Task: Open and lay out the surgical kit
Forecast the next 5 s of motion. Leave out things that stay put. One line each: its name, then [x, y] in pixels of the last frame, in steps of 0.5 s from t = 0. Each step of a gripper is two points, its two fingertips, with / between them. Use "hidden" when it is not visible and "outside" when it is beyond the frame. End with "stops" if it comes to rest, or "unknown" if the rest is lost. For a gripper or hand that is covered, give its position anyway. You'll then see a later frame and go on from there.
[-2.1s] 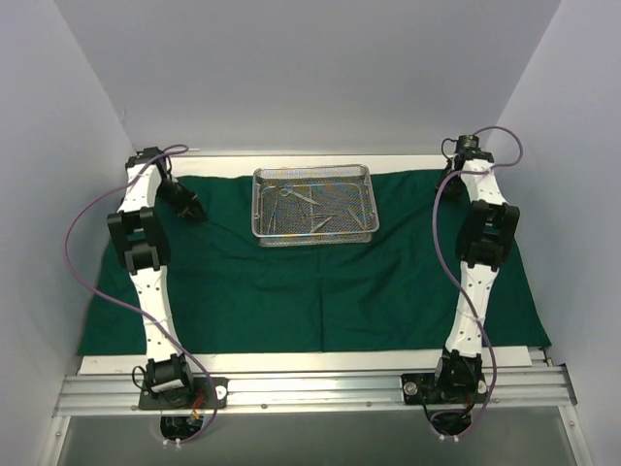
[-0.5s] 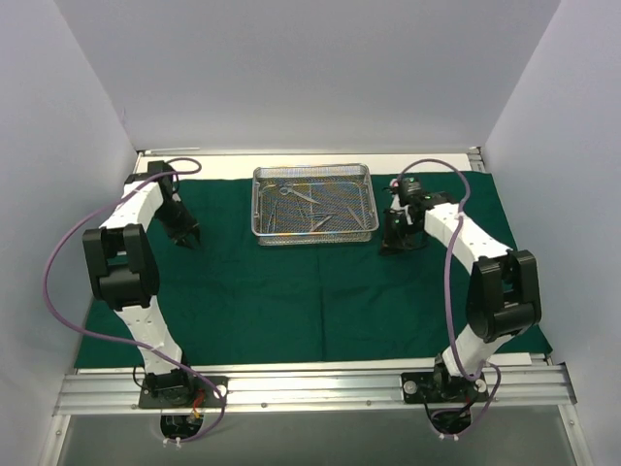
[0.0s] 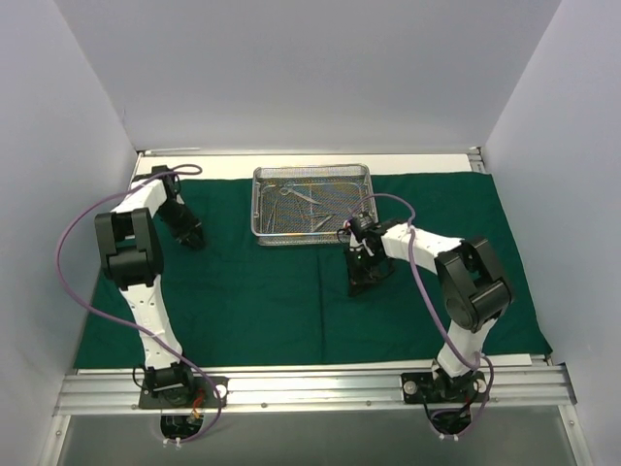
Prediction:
left gripper: [195, 249]/[203, 246] [181, 243]/[188, 239] [172, 247]/[180, 241] [156, 217]/[167, 207] [154, 187]/[176, 181] [148, 171]/[168, 170] [158, 183]/[176, 182] [166, 185]/[174, 185] [164, 182]/[169, 182] [177, 220]/[183, 219] [161, 224]/[192, 215]
right gripper: [349, 293]/[355, 295] [319, 261]/[325, 263] [298, 288]/[304, 290] [321, 233]/[327, 235] [335, 224]/[341, 225] [360, 233]/[366, 235] [373, 231]/[379, 233] [376, 230]/[382, 232] [372, 226]/[378, 228] [357, 227]/[363, 230] [356, 225]/[362, 228]

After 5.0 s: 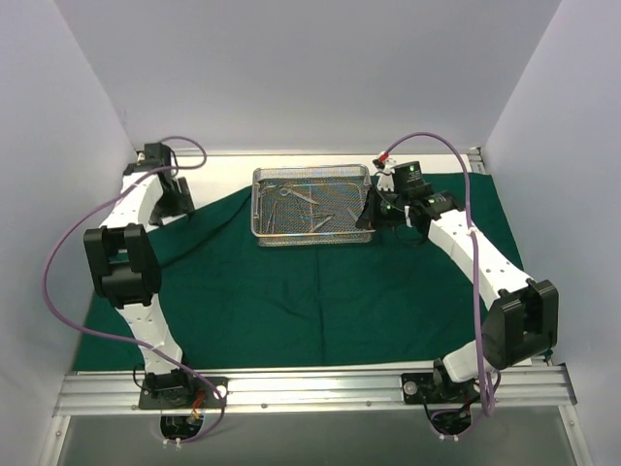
green surgical drape: [315, 274] [315, 274] [315, 274] [315, 274] [315, 274] [315, 274] [315, 273] [312, 271] [305, 270] stops
wire mesh instrument tray: [314, 205] [314, 205] [314, 205] [314, 205] [314, 205] [314, 205] [314, 205] [309, 204] [295, 204] stops
slim metal scalpel handle: [355, 217] [355, 217] [355, 217] [355, 217] [355, 217] [355, 217] [355, 217] [350, 217] [337, 219] stops
left gripper: [161, 223]/[192, 215] [147, 250]/[171, 241] [144, 256]/[167, 244] [144, 260]/[168, 247] [137, 249]/[158, 238] [142, 255]/[164, 242] [149, 252]/[154, 248] [140, 236]/[146, 232] [128, 224]/[134, 220] [131, 226]/[137, 222] [121, 200]/[126, 196]
right gripper: [356, 225]/[362, 228] [353, 225]/[359, 228] [353, 225]/[358, 228] [353, 224]/[359, 227] [353, 224]/[359, 227] [355, 223]/[361, 226] [354, 224]/[360, 226] [352, 226]/[358, 229] [350, 223]/[356, 225] [358, 232]/[364, 234] [363, 242]/[369, 244]

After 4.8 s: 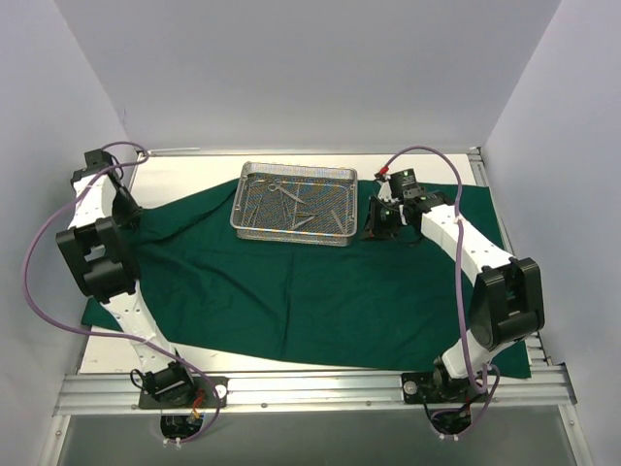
wire mesh instrument tray: [295, 204] [295, 204] [295, 204] [295, 204] [295, 204] [296, 204] [307, 204] [315, 204] stops
slim metal scalpel handle: [337, 219] [337, 219] [337, 219] [337, 219] [337, 219] [337, 219] [348, 216] [355, 214] stops
left gripper: [133, 227]/[139, 223] [124, 184]/[129, 181] [133, 163]/[138, 159] [137, 161]/[141, 158] [144, 188]/[150, 185] [151, 222]/[158, 218] [167, 262]/[174, 259] [181, 290]/[188, 286] [179, 292]/[186, 288] [171, 282]/[180, 275] [170, 268]/[180, 260]
right gripper: [362, 237]/[368, 239] [364, 244]/[370, 246] [364, 245]/[370, 247] [365, 247]/[371, 249] [369, 253]/[375, 255] [376, 256]/[382, 258] [390, 248]/[396, 250] [393, 244]/[399, 247] [386, 248]/[392, 251] [401, 246]/[407, 249] [412, 237]/[418, 240]

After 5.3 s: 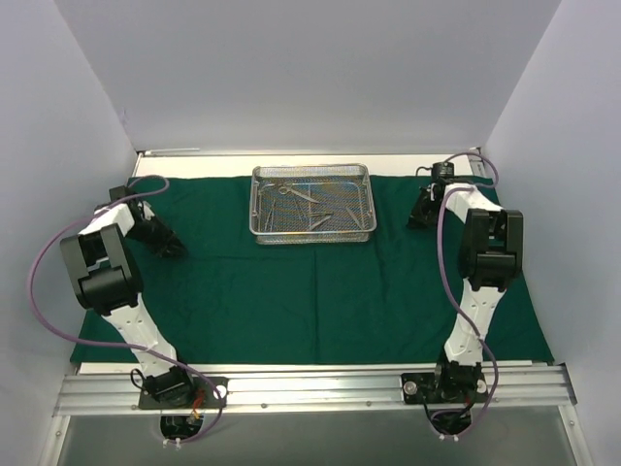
wire mesh instrument tray: [312, 204] [312, 204] [312, 204] [312, 204] [312, 204] [312, 204] [312, 204] [313, 202] [287, 203] [252, 213] [250, 216]
slim metal scalpel handle: [353, 216] [353, 216] [353, 216] [353, 216] [353, 216] [353, 216] [353, 216] [354, 213] [330, 214] [296, 223] [295, 226]
left gripper: [179, 257]/[187, 252] [169, 251]/[185, 234] [206, 209]/[226, 196] [228, 207]/[248, 199] [227, 206]/[248, 198] [238, 204]/[259, 197] [245, 205]/[262, 201] [251, 201]/[257, 200] [225, 204]/[231, 203] [188, 216]/[195, 214] [188, 217]/[195, 215]
right gripper: [408, 225]/[413, 228] [400, 214]/[412, 221] [362, 187]/[388, 191] [351, 190]/[376, 191] [345, 185]/[369, 186] [353, 196]/[375, 198] [362, 200]/[377, 203] [366, 201]/[372, 201] [342, 200]/[348, 200] [308, 209]/[314, 209] [307, 212]/[312, 212]

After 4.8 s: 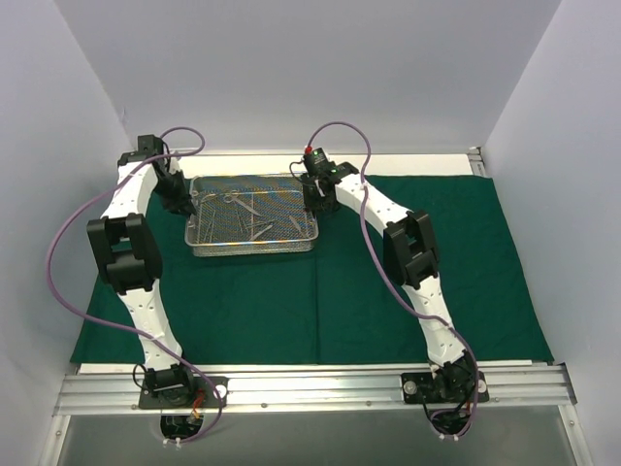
wire mesh instrument tray: [251, 215] [248, 217] [230, 224] [223, 228] stops
slim metal scalpel handle: [295, 224] [294, 228] [276, 236] [270, 240] stops
left gripper: [188, 216]/[195, 214] [187, 219]/[194, 217] [168, 226]/[176, 223] [151, 230]/[169, 221] [144, 202]/[168, 190] [182, 207]/[203, 195] [232, 223]/[248, 212] [254, 231]/[270, 222] [261, 237]/[274, 228] [264, 241]/[270, 235] [265, 241]/[269, 238]
right gripper: [308, 211]/[313, 211] [305, 215]/[311, 215] [287, 222]/[294, 223] [271, 229]/[291, 227] [296, 197]/[321, 195] [326, 203]/[351, 201] [354, 223]/[378, 222] [372, 230]/[396, 230] [384, 231]/[409, 233] stops

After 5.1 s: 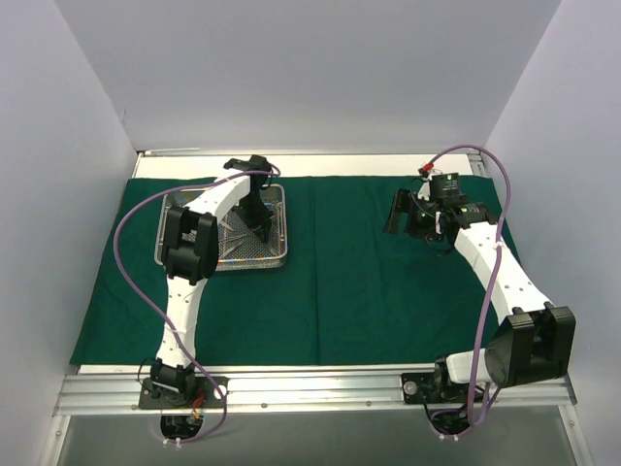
slim metal scalpel handle: [269, 242] [259, 239] [257, 221] [268, 223] [269, 222] [269, 220] [268, 217] [305, 211] hidden [447, 229] [452, 235]
left gripper: [265, 241]/[269, 239] [253, 230]/[257, 228] [250, 209]/[254, 207] [260, 211]/[264, 209] [262, 211]/[266, 209] [263, 211]/[267, 209] [255, 216]/[275, 202] [236, 215]/[265, 201] [227, 224]/[254, 215] [223, 227]/[249, 219] [223, 230]/[250, 221]
right gripper: [388, 232]/[412, 235] [384, 228]/[408, 231] [337, 219]/[360, 220] [286, 223]/[299, 225] [273, 236]/[283, 238] [272, 234]/[277, 236] [273, 234]/[278, 236] [318, 231]/[323, 233] [422, 239]/[427, 241] [450, 251]/[455, 253] [453, 257]/[458, 258]

